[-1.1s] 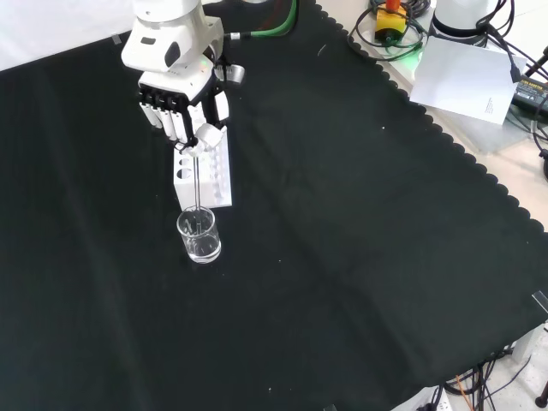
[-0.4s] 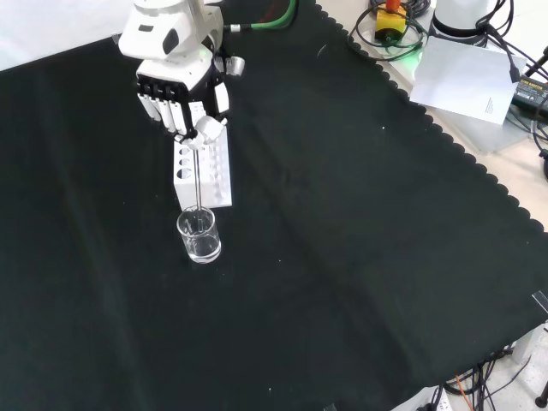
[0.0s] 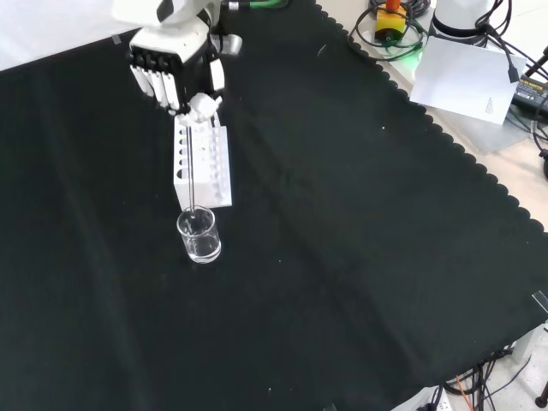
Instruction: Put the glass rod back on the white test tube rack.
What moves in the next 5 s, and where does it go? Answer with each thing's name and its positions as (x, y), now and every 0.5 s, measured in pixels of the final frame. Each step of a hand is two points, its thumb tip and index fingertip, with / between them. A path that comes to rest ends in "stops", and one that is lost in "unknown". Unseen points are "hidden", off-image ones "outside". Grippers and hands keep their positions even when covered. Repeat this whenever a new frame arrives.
glass rod: (190, 165) (179, 131) (164, 96) (165, 84) (171, 77) (183, 80) (191, 84) (192, 91) (193, 98) (194, 103) (194, 104)
white robot hand: (194, 113)/(184, 120) (184, 74)/(173, 80) (170, 39)/(158, 42) (171, 27)/(159, 30) (176, 21)/(164, 24) (189, 25)/(177, 28) (196, 31)/(184, 34) (196, 39)/(185, 42) (197, 47)/(186, 51) (197, 53)/(187, 57) (198, 55)/(187, 59)

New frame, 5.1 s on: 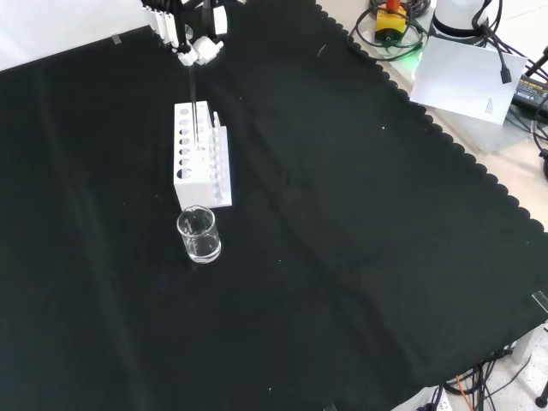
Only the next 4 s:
glass rod: (194, 104) (195, 110) (196, 118) (195, 129) (193, 137) stops
white robot hand: (198, 56)/(188, 60) (198, 61)/(187, 66) (197, 71)/(187, 76) (194, 84)/(184, 90) (190, 93)/(179, 100) (188, 97)/(178, 104) (187, 95)/(173, 103) (186, 89)/(165, 98) (185, 83)/(158, 94)

